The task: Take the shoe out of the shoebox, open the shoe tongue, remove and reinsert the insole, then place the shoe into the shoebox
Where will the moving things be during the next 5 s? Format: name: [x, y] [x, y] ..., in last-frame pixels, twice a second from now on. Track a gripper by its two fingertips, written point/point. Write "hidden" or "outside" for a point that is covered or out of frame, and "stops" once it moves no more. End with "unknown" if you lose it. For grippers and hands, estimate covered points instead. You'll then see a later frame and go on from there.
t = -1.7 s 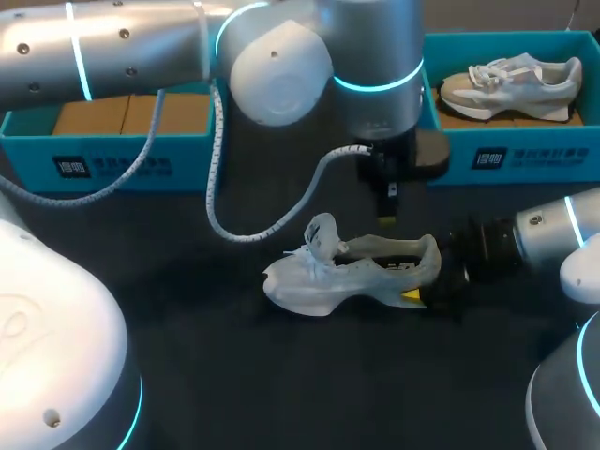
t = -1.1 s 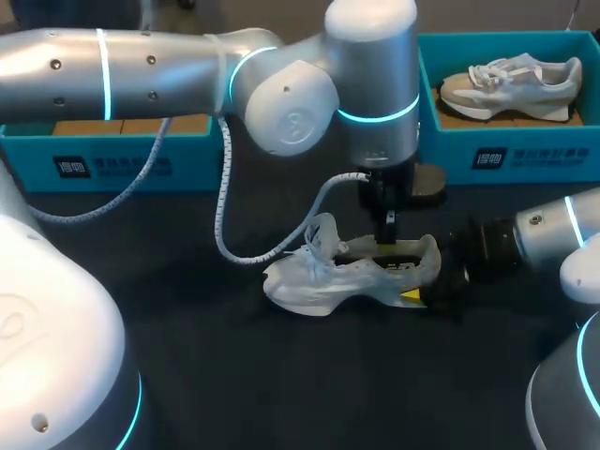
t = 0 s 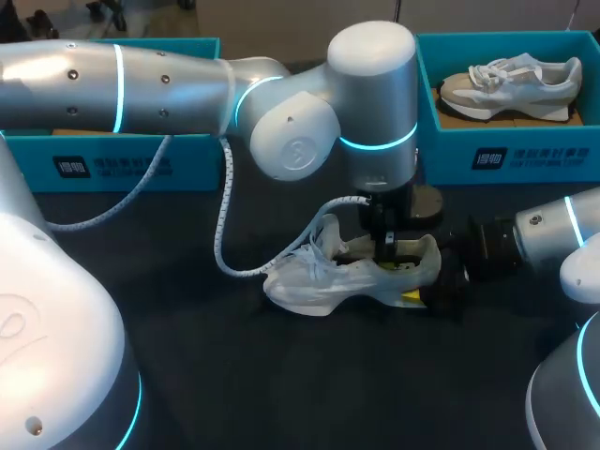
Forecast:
blue insole: [352, 275] [352, 275] [352, 275] [352, 275] [352, 275] [352, 273] [353, 269] [354, 265] [358, 260] [366, 255] [371, 254]
robot's left gripper: [387, 265]/[387, 266] [382, 271]/[382, 272] [382, 271]/[382, 275] [379, 273]/[380, 287] [381, 276]/[381, 282] [380, 276]/[380, 276] [372, 267]/[372, 268] [368, 254]/[367, 255] [363, 243]/[363, 243] [389, 238]/[389, 238] [410, 230]/[410, 243]

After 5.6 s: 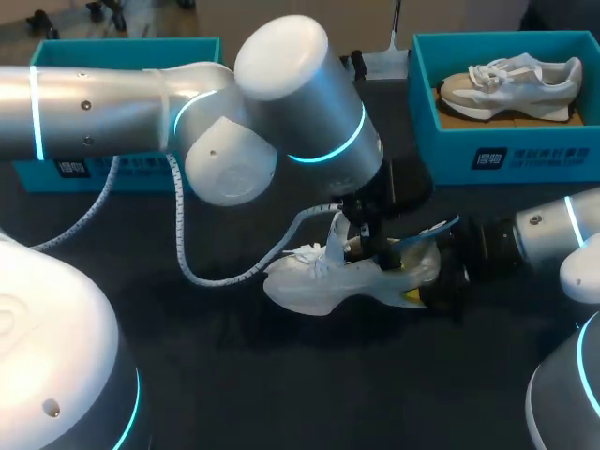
blue insole: [377, 252] [377, 252] [377, 252] [377, 252] [377, 252] [378, 251] [388, 243] [391, 216] [392, 185] [390, 162] [386, 151]
robot's left gripper: [393, 218]/[399, 265] [393, 218]/[399, 265] [393, 216]/[399, 263] [394, 214]/[403, 263] [390, 218]/[402, 257] [402, 231]/[408, 250] [412, 235]/[413, 238] [420, 212]/[421, 214] [413, 170]/[414, 172] [408, 125]/[409, 126] [393, 112]/[394, 112]

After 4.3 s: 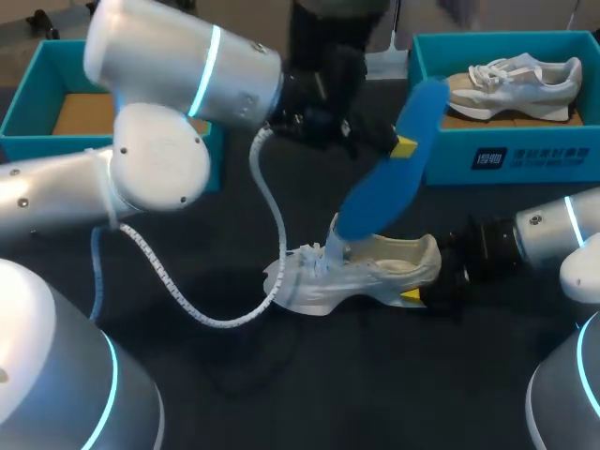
blue insole: [392, 167] [388, 155] [383, 144] [384, 137] [393, 138] [402, 139] [395, 143] [367, 151] [359, 156] stops
robot's left gripper: [412, 148]/[412, 149] [396, 110]/[397, 110] [393, 112]/[393, 113] [395, 102]/[396, 102] [411, 85]/[411, 84] [411, 86]/[412, 85] [402, 90]/[402, 88] [368, 96]/[369, 95] [361, 103]/[361, 101] stops

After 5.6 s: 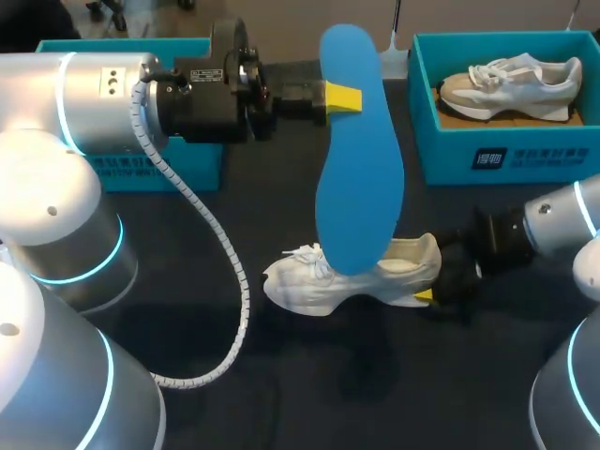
robot's right gripper: [417, 297]/[415, 257] [419, 290]/[417, 251] [425, 284]/[423, 245] [425, 276]/[427, 239] [422, 268]/[424, 229] [410, 264]/[412, 223] [406, 263]/[408, 222] [406, 262]/[408, 222] [404, 260]/[405, 219] [393, 256]/[390, 216] [381, 264]/[376, 235]

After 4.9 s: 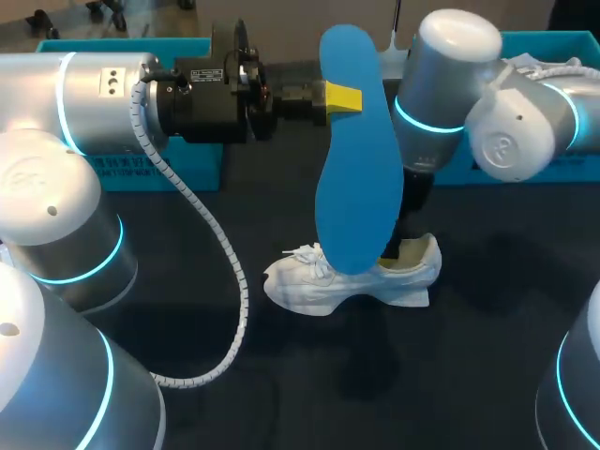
white sneaker: [351, 275] [348, 269] [345, 263] [341, 258] [336, 255] [339, 257] [345, 263] [343, 277] [340, 287] stops
robot's right gripper: [383, 263]/[378, 230] [378, 261]/[376, 252] [378, 256]/[378, 255] [366, 265]/[367, 265] [365, 265]/[366, 265] [365, 273]/[367, 273] [370, 275]/[372, 275] [362, 302]/[364, 302] [354, 304]/[367, 305] [340, 285]/[382, 297] [344, 272]/[383, 288]

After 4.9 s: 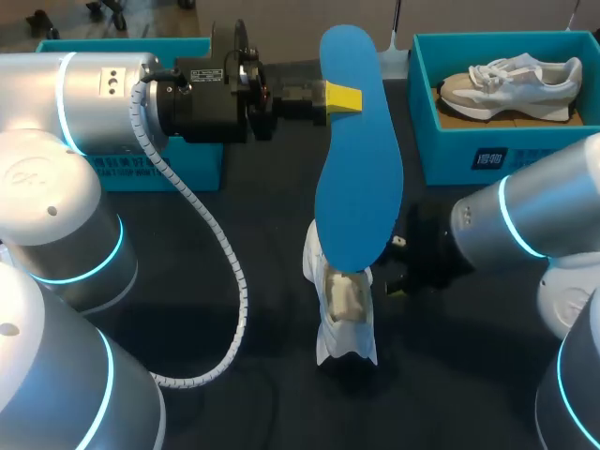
blue insole: [359, 156] [359, 156] [359, 156] [359, 156] [359, 156] [359, 156] [358, 156] [346, 153] [331, 145] [329, 138] [326, 155]
robot's left gripper: [361, 103]/[361, 101] [361, 103]/[361, 101] [361, 103]/[361, 101] [361, 103]/[361, 101] [361, 103]/[361, 101] [361, 103]/[361, 101] [361, 103]/[361, 101] [350, 123]/[350, 123] [334, 137]/[334, 138] [336, 140]/[336, 142] [330, 162]/[330, 166]
robot's right gripper: [344, 274]/[384, 289] [359, 254]/[391, 274] [372, 256]/[397, 278] [367, 245]/[388, 272] [381, 209]/[394, 242] [409, 187]/[414, 222] stops

